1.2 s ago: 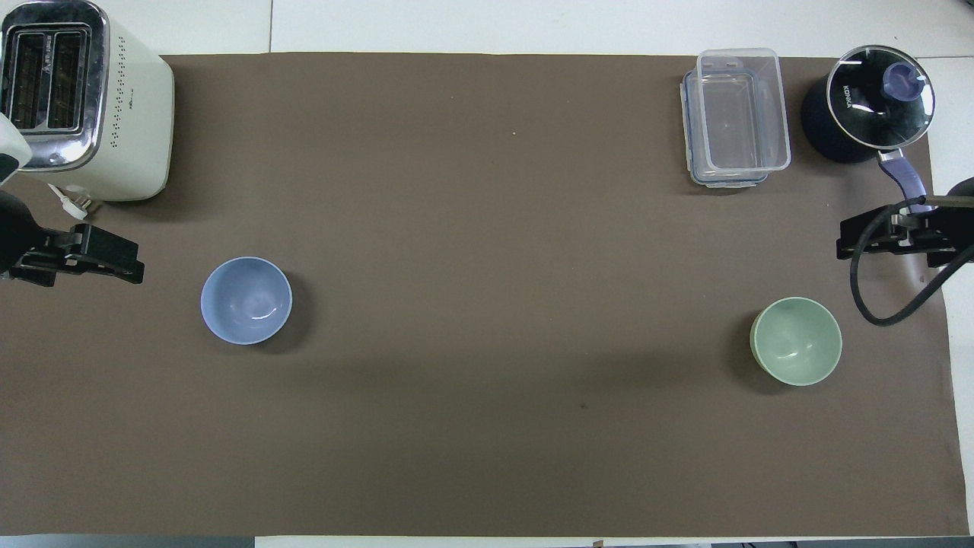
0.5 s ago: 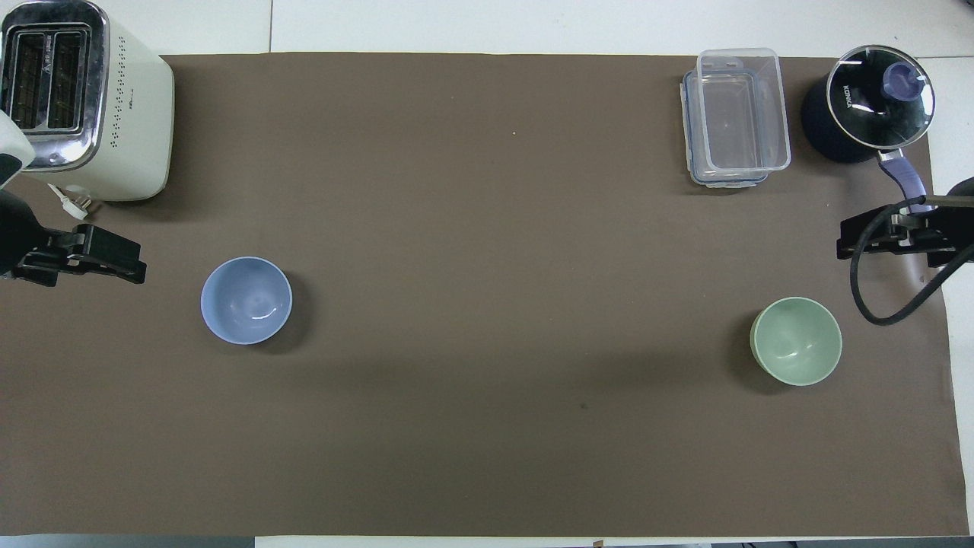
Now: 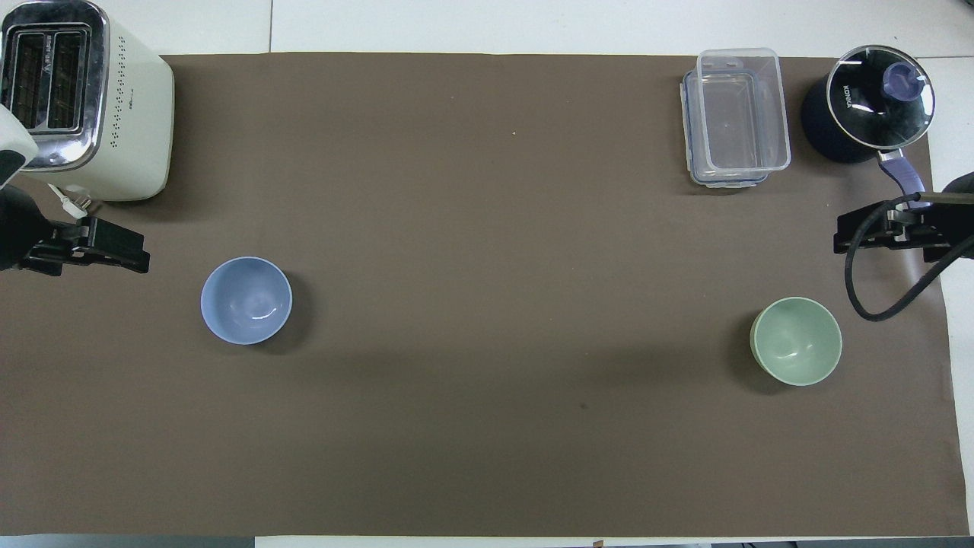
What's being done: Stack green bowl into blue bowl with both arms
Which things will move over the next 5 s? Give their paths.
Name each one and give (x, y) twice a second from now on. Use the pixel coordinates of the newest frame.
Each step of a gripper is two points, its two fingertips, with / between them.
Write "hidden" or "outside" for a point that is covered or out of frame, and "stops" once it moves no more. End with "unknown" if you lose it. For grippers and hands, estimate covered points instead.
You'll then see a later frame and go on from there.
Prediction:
blue bowl: (247, 300) (247, 300) (247, 300) (247, 300) (249, 306) (332, 294) (455, 305) (507, 331) stops
green bowl: (796, 341) (796, 341) (796, 341) (796, 341) (796, 341) (796, 341) (799, 334) (786, 316) (683, 314) (575, 317) (506, 320)
robot's left gripper: (140, 260)/(57, 263) (170, 277)/(99, 279) (220, 301)/(167, 300) (226, 305)/(189, 304) (211, 305)/(208, 304) (246, 268)/(244, 268) (432, 313)/(430, 313) (468, 334)/(466, 335) (464, 314)/(427, 321) (314, 254)/(251, 268) (154, 267)/(83, 268)
robot's right gripper: (926, 250)/(840, 243) (921, 252)/(836, 245) (903, 264)/(827, 259) (911, 316)/(845, 310) (878, 328)/(821, 326) (862, 339)/(810, 339) (836, 339)/(826, 339) (848, 313)/(846, 313) (737, 314)/(734, 314) (595, 319)/(592, 319) (550, 316)/(547, 316)

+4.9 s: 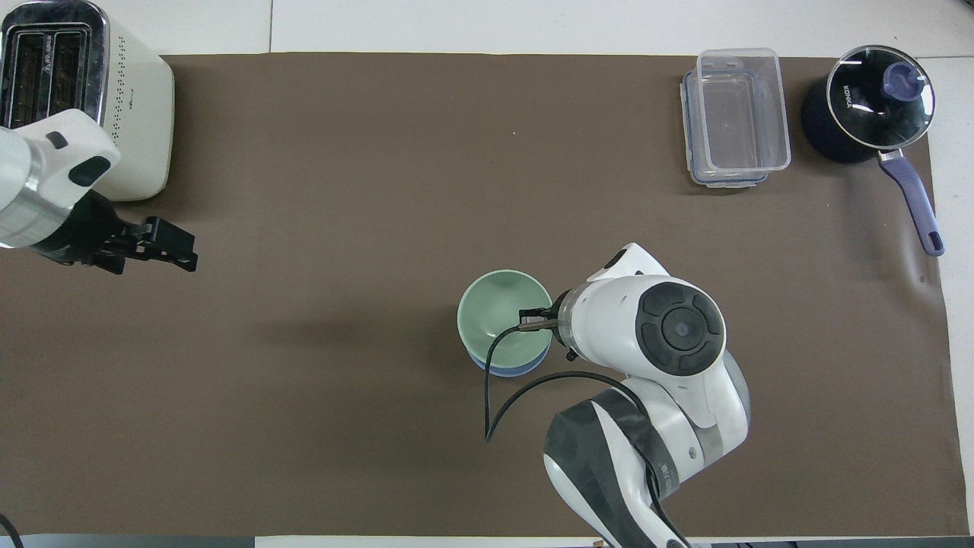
green bowl: (505, 318) (508, 326) stops
robot's left gripper: (188, 260)/(119, 263) (111, 281)/(31, 280) (113, 278)/(32, 273) (112, 273)/(31, 268) (112, 257)/(30, 254) (111, 249)/(29, 247) (103, 250)/(18, 248) (105, 250)/(21, 247) stops
robot's right gripper: (552, 315)/(550, 315) (553, 323)/(550, 323) (556, 331)/(553, 331) (550, 335)/(547, 335) (550, 335)/(547, 335) (572, 326)/(532, 330) (689, 296)/(627, 291) (792, 274)/(724, 262) (845, 242)/(768, 230) (869, 257)/(789, 246) (885, 262)/(804, 253)

